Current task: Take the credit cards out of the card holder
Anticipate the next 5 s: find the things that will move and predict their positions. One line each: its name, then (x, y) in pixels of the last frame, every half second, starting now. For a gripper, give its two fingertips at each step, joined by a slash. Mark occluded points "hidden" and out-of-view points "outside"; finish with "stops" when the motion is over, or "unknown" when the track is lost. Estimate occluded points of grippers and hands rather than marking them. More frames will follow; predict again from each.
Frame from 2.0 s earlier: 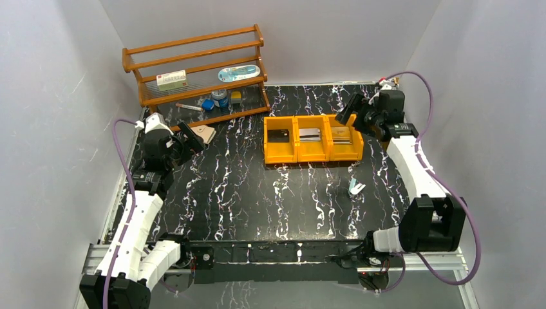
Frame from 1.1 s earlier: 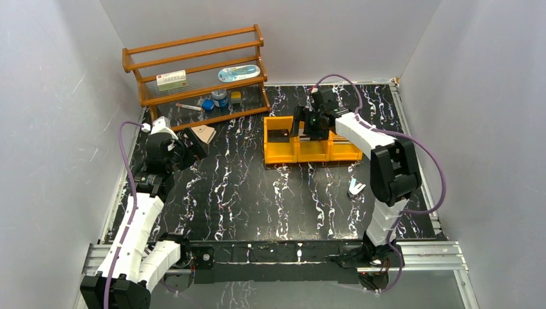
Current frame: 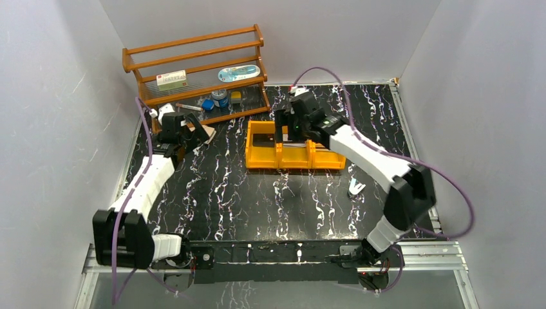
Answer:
yellow three-compartment bin: (295, 145) (295, 145) (295, 145) (295, 145) (295, 145) (294, 145) (289, 145) (284, 145) stops
beige card holder: (202, 134) (202, 134) (202, 135) (208, 145) (222, 169) (235, 193) (237, 192) (239, 192) (247, 190) (251, 190) (255, 192)
robot's left gripper: (182, 148)/(203, 134) (185, 140)/(203, 127) (189, 138)/(202, 127) (193, 146)/(206, 137) (207, 184)/(221, 177) (208, 198)/(229, 189) (205, 191)/(230, 184) (222, 196)/(241, 193) (228, 194)/(246, 191) (237, 189)/(248, 187) (248, 204)/(255, 203)
robot's right gripper: (275, 138)/(298, 135) (288, 139)/(312, 137) (288, 143)/(311, 141) (286, 147)/(309, 146) (287, 151)/(310, 152) (274, 142)/(295, 144) (259, 139)/(275, 140) (261, 145)/(279, 146) (275, 169)/(290, 171) (270, 180)/(284, 183) (267, 192)/(281, 193)

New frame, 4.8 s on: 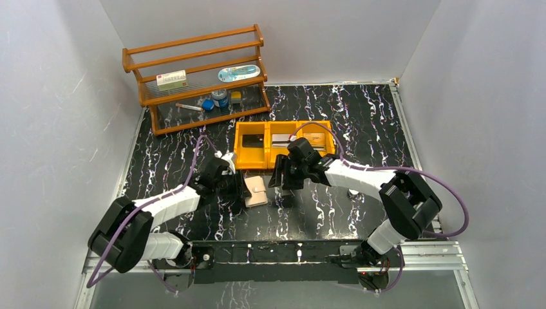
beige card holder: (255, 191) (255, 194) (255, 197) (258, 203) (261, 208) stops
robot's left gripper: (244, 195)/(251, 195) (244, 202)/(253, 201) (247, 204)/(254, 203) (241, 209)/(256, 205) (225, 203)/(247, 197) (219, 208)/(241, 200) (224, 207)/(244, 200) stops
robot's right gripper: (269, 185)/(282, 188) (261, 193)/(274, 192) (262, 209)/(267, 208) (272, 199)/(295, 198) (263, 200)/(278, 199) (260, 208)/(269, 206) (260, 207)/(271, 204) (265, 204)/(266, 204) (263, 203)/(267, 202) (267, 198)/(277, 197) (259, 203)/(271, 200)

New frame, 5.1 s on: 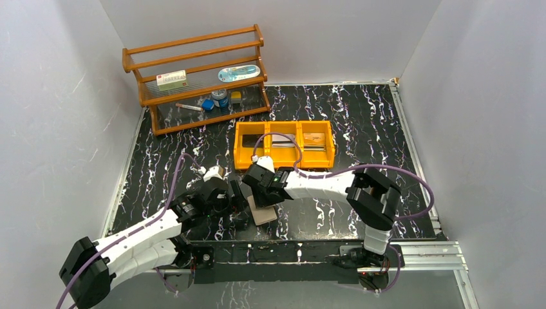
robot's left gripper: (227, 208)/(247, 203) (227, 209)/(246, 203) (227, 208)/(247, 202) (228, 208)/(248, 203) (230, 201)/(249, 197) (226, 200)/(245, 194) (233, 200)/(252, 196) (249, 201)/(266, 199) (255, 202)/(270, 200) stops
robot's right gripper: (260, 203)/(272, 200) (266, 200)/(275, 197) (274, 199)/(279, 198) (276, 202)/(276, 201) (277, 192)/(277, 192) (265, 197)/(265, 197) (292, 199)/(293, 199) (297, 203)/(304, 204) (284, 191)/(290, 192) (280, 202)/(285, 202) (283, 204)/(288, 204)

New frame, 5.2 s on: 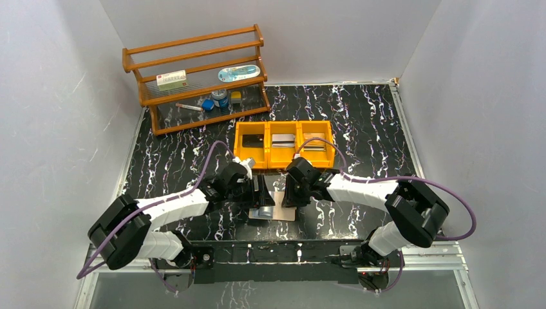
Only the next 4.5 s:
robot's left gripper: (259, 205)/(274, 203) (269, 201)/(283, 198) (274, 202)/(285, 199) (281, 209)/(292, 206) (281, 209)/(288, 209) (281, 211)/(289, 210) (272, 206)/(282, 206) (261, 208)/(271, 207) (257, 208)/(266, 207) (244, 205)/(254, 202)
robot's right gripper: (283, 204)/(288, 205) (282, 204)/(287, 205) (284, 199)/(290, 200) (300, 192)/(307, 195) (289, 195)/(291, 196) (282, 200)/(284, 200) (288, 202)/(290, 203) (282, 203)/(286, 203) (269, 201)/(279, 201) (268, 201)/(273, 200)

